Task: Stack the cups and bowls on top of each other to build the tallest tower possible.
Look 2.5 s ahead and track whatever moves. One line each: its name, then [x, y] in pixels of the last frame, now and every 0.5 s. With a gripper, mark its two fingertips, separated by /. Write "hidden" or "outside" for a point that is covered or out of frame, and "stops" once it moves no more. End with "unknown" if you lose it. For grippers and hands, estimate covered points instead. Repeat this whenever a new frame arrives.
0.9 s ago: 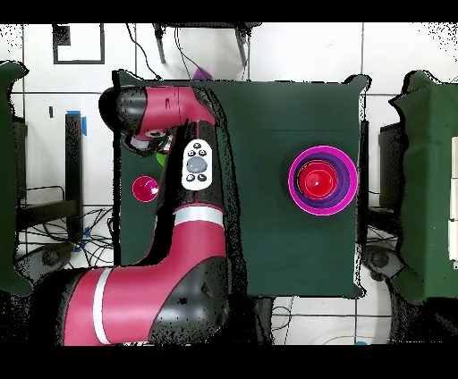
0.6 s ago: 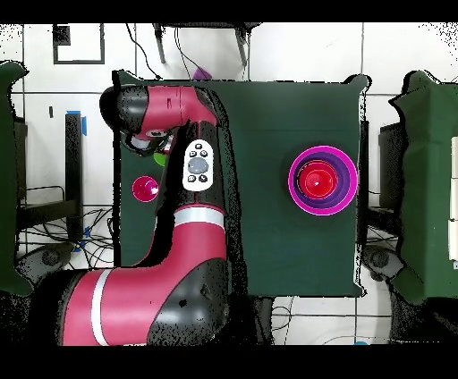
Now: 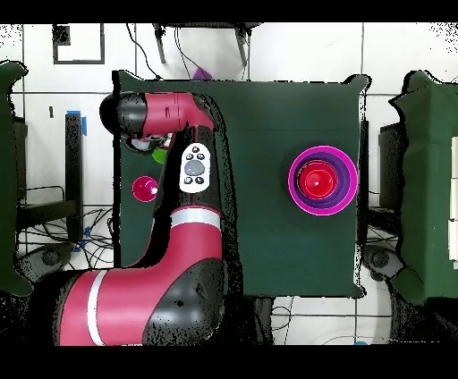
green cup: [162, 153] [165, 149] [168, 148] [170, 147] [170, 146] hidden
gripper: [165, 142]/[165, 142] [161, 140]/[173, 144] [165, 140]/[178, 144] [168, 143]/[180, 147] [165, 149]/[178, 153] [168, 143]/[182, 148]

